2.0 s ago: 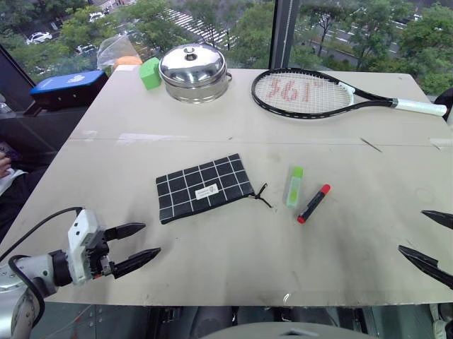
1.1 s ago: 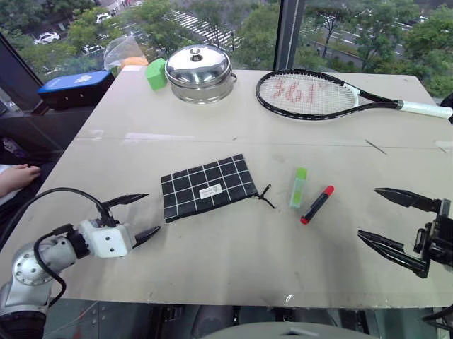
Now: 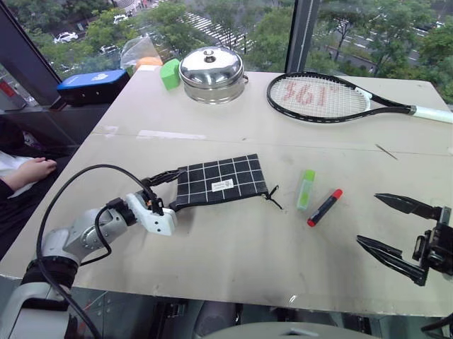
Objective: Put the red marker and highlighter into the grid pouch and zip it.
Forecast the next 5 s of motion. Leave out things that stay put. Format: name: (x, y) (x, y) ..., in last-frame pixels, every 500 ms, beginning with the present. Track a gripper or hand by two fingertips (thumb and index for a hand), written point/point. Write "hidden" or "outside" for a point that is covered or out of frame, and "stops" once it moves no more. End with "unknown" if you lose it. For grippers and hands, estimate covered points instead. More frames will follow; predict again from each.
black grid pouch: (221, 181) (221, 178) (231, 169) (257, 162) (263, 162) (269, 162) (271, 164) (275, 170) (278, 169) (276, 169) (282, 172)
red marker: (325, 208) (325, 208) (319, 206) (315, 205) stops
green highlighter: (306, 190) (305, 190) (300, 189) (296, 188) stops
left gripper: (186, 170)/(186, 204) (195, 176)/(194, 197) (204, 176)/(205, 181) (230, 168)/(230, 171) (235, 165)/(236, 168) (241, 162)/(242, 165) (243, 164)/(244, 166) (245, 169)/(246, 172) (251, 169)/(251, 172) (249, 171)/(250, 174) (252, 179)/(253, 182)
right gripper: (374, 195)/(356, 237) (375, 196)/(355, 238) (349, 182)/(326, 216) (309, 164)/(286, 183) (296, 166)/(282, 178) (283, 168)/(278, 173) (271, 172)/(269, 175) (267, 180)/(265, 183) (258, 177)/(256, 179) (249, 177)/(248, 179) (259, 179)/(257, 181)
human hand: (45, 158)/(56, 163) (48, 159)/(58, 164) (35, 166)/(47, 170) (24, 167)/(36, 172) (23, 167)/(36, 172) (23, 167)/(35, 172) (23, 167)/(35, 172) (23, 167)/(35, 172) (23, 167)/(36, 171) (21, 169)/(33, 173) (19, 171)/(32, 175)

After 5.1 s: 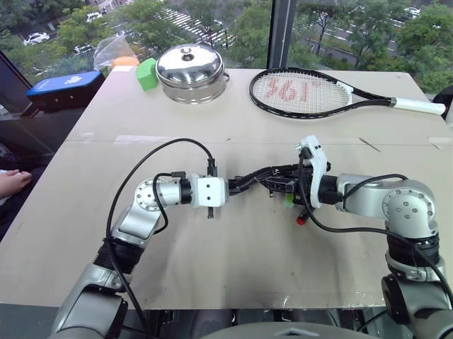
black grid pouch: (283, 173) (293, 172) (295, 174) (288, 172) (284, 157) (287, 158) (287, 165) (282, 170) (280, 171) (282, 167) (282, 164)
left gripper: (253, 181)/(253, 184) (263, 179)/(263, 182) (264, 181)/(264, 184) (259, 176)/(259, 179) (259, 162)/(259, 165) (262, 164)/(262, 168) (263, 171)/(263, 174) (257, 171)/(258, 174) (254, 167)/(255, 170) (256, 168)/(257, 171) (257, 171)/(258, 173)
right gripper: (260, 179)/(259, 182) (264, 180)/(263, 182) (266, 182)/(265, 185) (266, 179)/(265, 182) (264, 164)/(262, 167) (251, 164)/(249, 166) (253, 172)/(248, 178) (277, 177)/(269, 186) (296, 175)/(291, 180) (280, 172)/(277, 176) (268, 164)/(266, 170)

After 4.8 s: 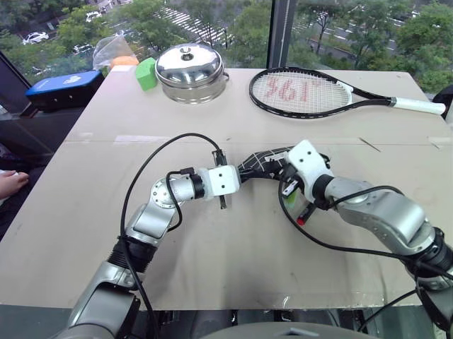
black grid pouch: (283, 164) (280, 163) (284, 168) (276, 165) (269, 162) (274, 165) (279, 165) (284, 165) (288, 168) (291, 166) (282, 152)
red marker: (313, 204) (313, 204) (313, 204) (314, 205) (315, 206) (326, 212) (327, 215) (329, 218) (324, 190) (299, 167) (279, 148)
left gripper: (256, 172)/(257, 174) (258, 169)/(258, 172) (265, 163)/(266, 166) (254, 160)/(255, 163) (246, 160)/(246, 162) (249, 159)/(249, 162) (252, 157)/(253, 160) (256, 157)/(256, 160) (261, 160)/(262, 163) (264, 161)/(265, 164) (255, 145)/(256, 148)
right gripper: (270, 165)/(268, 169) (266, 164)/(262, 171) (274, 161)/(269, 180) (310, 179)/(293, 184) (325, 197)/(307, 194) (330, 208)/(321, 208) (330, 213)/(322, 215) (331, 215)/(324, 218) (326, 188)/(321, 192) (308, 166)/(304, 175) (305, 171)/(284, 176)
human hand: (16, 172)/(28, 176) (16, 172)/(29, 176) (16, 170)/(30, 174) (13, 165)/(27, 169) (16, 168)/(29, 172) (20, 168)/(32, 172) (22, 167)/(34, 171) (24, 166)/(36, 170) (22, 167)/(34, 172) stops

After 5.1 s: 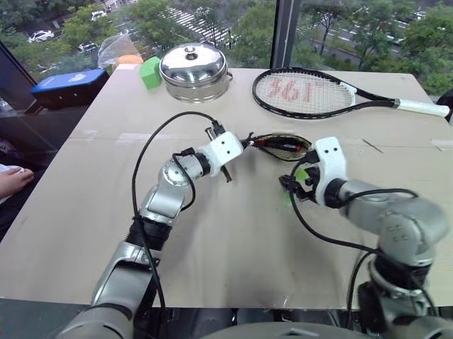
black grid pouch: (279, 148) (279, 148) (279, 150) (288, 156) (296, 155) (303, 166) (302, 168) (302, 172) (302, 172) (302, 173) (302, 176)
red marker: (277, 145) (275, 145) (275, 147) (283, 150) hidden hidden (299, 163) (300, 166) (300, 167) (299, 169) hidden
green highlighter: (295, 189) (297, 187) (299, 186) (316, 170) (309, 158) (318, 179) (313, 177) (314, 185) (313, 185) (312, 186) (313, 189)
left gripper: (251, 140)/(253, 143) (250, 141)/(251, 144) (251, 145)/(253, 148) (261, 147)/(263, 150) (273, 147)/(275, 150) (276, 148)/(277, 151) (270, 155)/(271, 158) (273, 155)/(274, 158) (272, 158)/(272, 161) (270, 159)/(270, 162) (269, 162)/(270, 165)
right gripper: (306, 176)/(280, 179) (303, 188)/(288, 187) (304, 187)/(295, 192) (319, 168)/(315, 176) (309, 153)/(306, 163) (316, 154)/(311, 178) (344, 146)/(322, 181) (294, 148)/(273, 169) (281, 149)/(266, 168) (274, 142)/(260, 167) (268, 146)/(259, 163)

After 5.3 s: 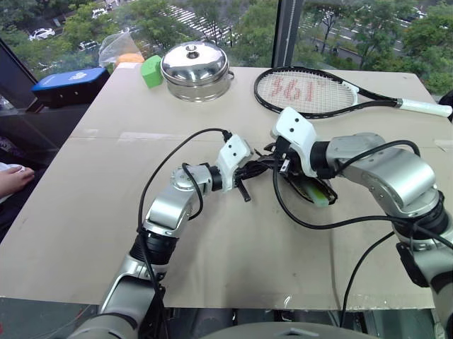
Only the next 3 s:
black grid pouch: (302, 177) (304, 173) (308, 164) (303, 145) (299, 146) (289, 170) (283, 184)
left gripper: (269, 164)/(270, 167) (270, 163)/(271, 165) (270, 160)/(271, 163) (272, 149)/(273, 152) (268, 152)/(269, 155) (262, 172)/(263, 178) (223, 189)/(230, 209)
right gripper: (264, 148)/(258, 160) (276, 153)/(274, 158) (304, 151)/(302, 154) (313, 125)/(312, 129) (329, 126)/(328, 130) (347, 165)/(340, 169) (384, 198)/(362, 218)

